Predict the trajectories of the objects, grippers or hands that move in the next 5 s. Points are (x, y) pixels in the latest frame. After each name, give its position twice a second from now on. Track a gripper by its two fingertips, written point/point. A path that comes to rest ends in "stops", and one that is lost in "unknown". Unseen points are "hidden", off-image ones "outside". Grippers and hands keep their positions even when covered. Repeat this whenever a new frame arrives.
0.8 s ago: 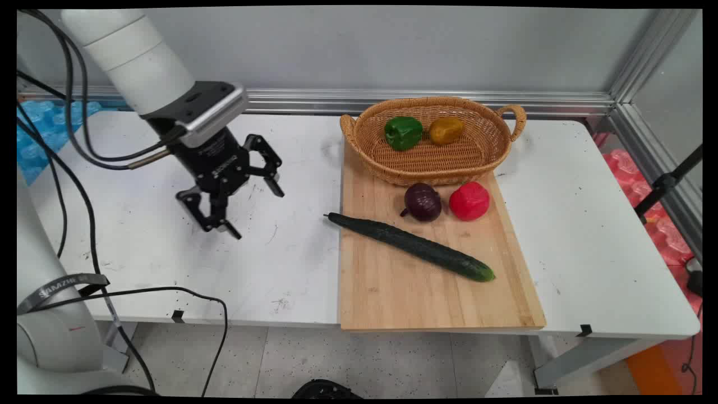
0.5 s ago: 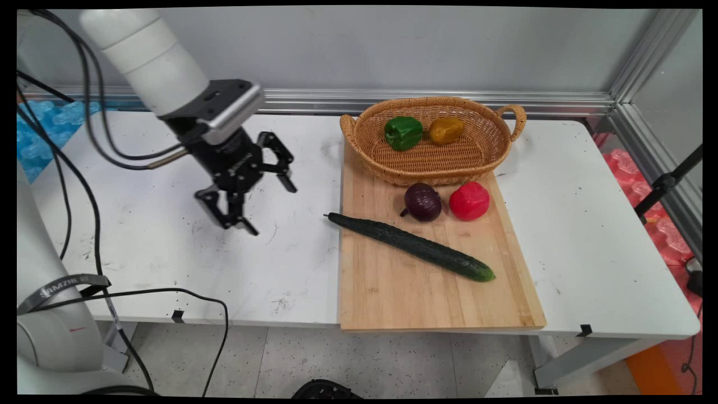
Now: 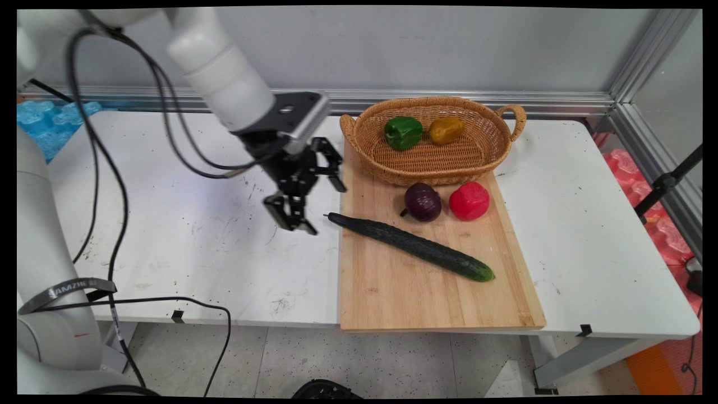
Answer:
long green cucumber: (413, 245) (413, 245) (413, 245) (413, 245) (413, 245) (415, 237) (418, 220) (422, 187) (435, 146) (461, 114) (470, 119)
black robot gripper: (315, 233)/(344, 191) (362, 243)/(386, 201) (397, 254)/(415, 212) (410, 261)/(428, 222) (417, 264)/(433, 235) (421, 253)/(430, 230) (426, 235)/(433, 216) (430, 200)/(436, 182) (450, 158)/(451, 139) (475, 126)/(471, 108) (482, 130)/(477, 112)

